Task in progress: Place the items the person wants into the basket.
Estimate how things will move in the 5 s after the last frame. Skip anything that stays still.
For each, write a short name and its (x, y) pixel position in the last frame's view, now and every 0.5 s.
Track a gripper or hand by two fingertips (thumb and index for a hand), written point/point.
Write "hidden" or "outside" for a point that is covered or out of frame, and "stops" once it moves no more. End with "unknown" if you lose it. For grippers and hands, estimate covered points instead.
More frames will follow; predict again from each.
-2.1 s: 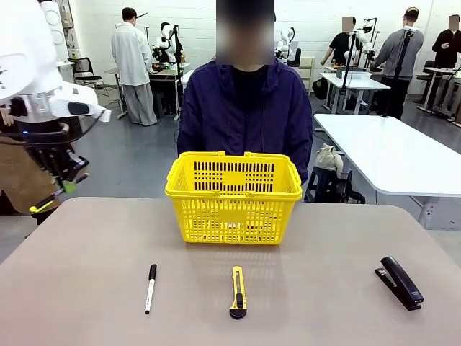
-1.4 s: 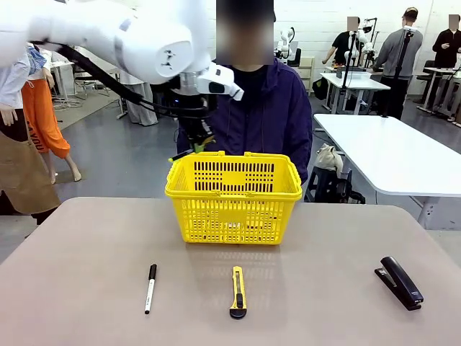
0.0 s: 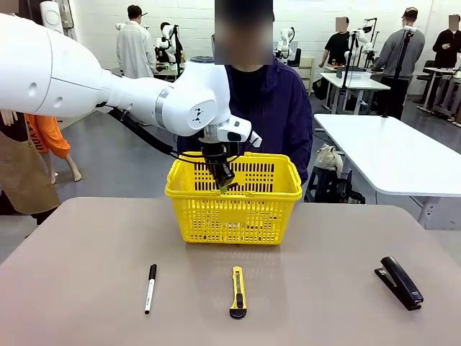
yellow and black razor: (220, 192) (216, 203) (211, 215) (209, 219) stops
robot's left gripper: (225, 193)/(219, 185) (226, 193)/(218, 184) (229, 194)/(215, 177) (229, 194)/(215, 178) (229, 194)/(214, 177) (222, 177)/(207, 160) (154, 159)/(137, 136) (99, 184)/(81, 163) (94, 185)/(75, 165) (95, 185)/(76, 164) (41, 148)/(39, 135)

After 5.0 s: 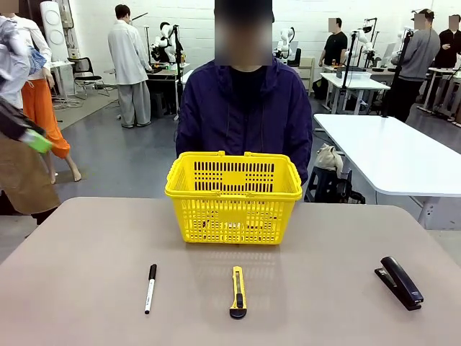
person's hand: outside outside outside (297, 177)/(302, 181) (330, 143)/(341, 139) (365, 177)/(380, 187) (369, 213)/(384, 234) (364, 209)/(380, 230) stops
robot's left gripper: (41, 148)/(39, 135) outside outside stops
robot's right gripper: outside outside outside outside outside outside outside outside (455, 215)/(435, 230) (426, 237)/(411, 251) (419, 245)/(405, 260)

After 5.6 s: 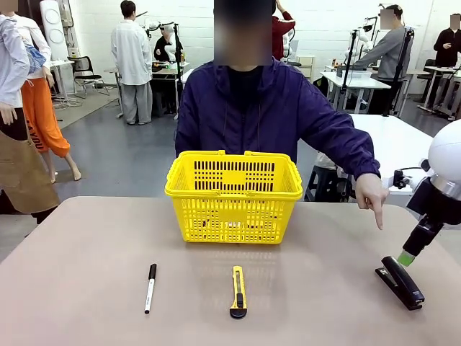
black stapler: (400, 283) (400, 283) (400, 283) (400, 283) (400, 283) (401, 280) (419, 244) (413, 193) (337, 157) (285, 143) (273, 146)
person's hand: (368, 208)/(381, 229) (369, 208)/(382, 229) (369, 208)/(381, 230) (359, 192)/(366, 196) outside outside outside outside outside outside outside
robot's right gripper: (417, 248)/(402, 263) (409, 257)/(391, 271) (410, 264)/(390, 278) (402, 276)/(391, 284) (397, 278)/(394, 280) (398, 277)/(393, 281) (415, 244)/(409, 250) (432, 176)/(427, 182) (335, 154)/(331, 158) (279, 138)/(274, 141) (278, 139)/(272, 141)

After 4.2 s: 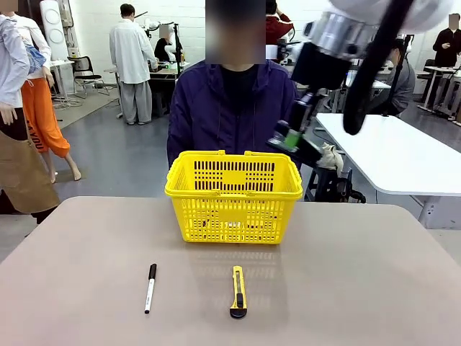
black stapler: (295, 144) (278, 143) (269, 147) (261, 152) (251, 157) (238, 165) (229, 175) (226, 185) (226, 191) (222, 204) (219, 217)
robot's right gripper: (299, 142)/(293, 146) (278, 139)/(272, 141) (276, 139)/(271, 142) (274, 142)/(268, 144) (248, 154)/(243, 157) (236, 161)/(232, 164) (228, 171)/(224, 175) (224, 181)/(221, 186) (228, 179)/(219, 192) (231, 182)/(223, 193) (232, 181)/(222, 193)

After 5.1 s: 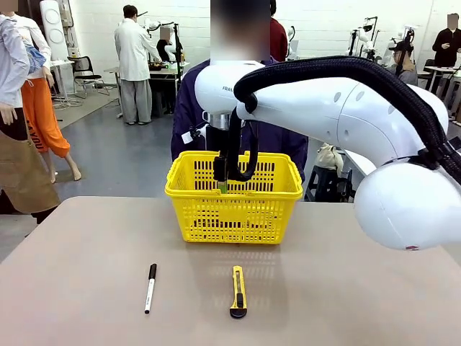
robot's right gripper: (232, 180)/(223, 192) (252, 137)/(239, 148) (321, 142)/(307, 155) (355, 169)/(341, 185) (353, 168)/(339, 184) (353, 168)/(339, 184) (353, 168)/(339, 184) (353, 168)/(339, 184) (369, 150)/(358, 166) (459, 131)/outside outside

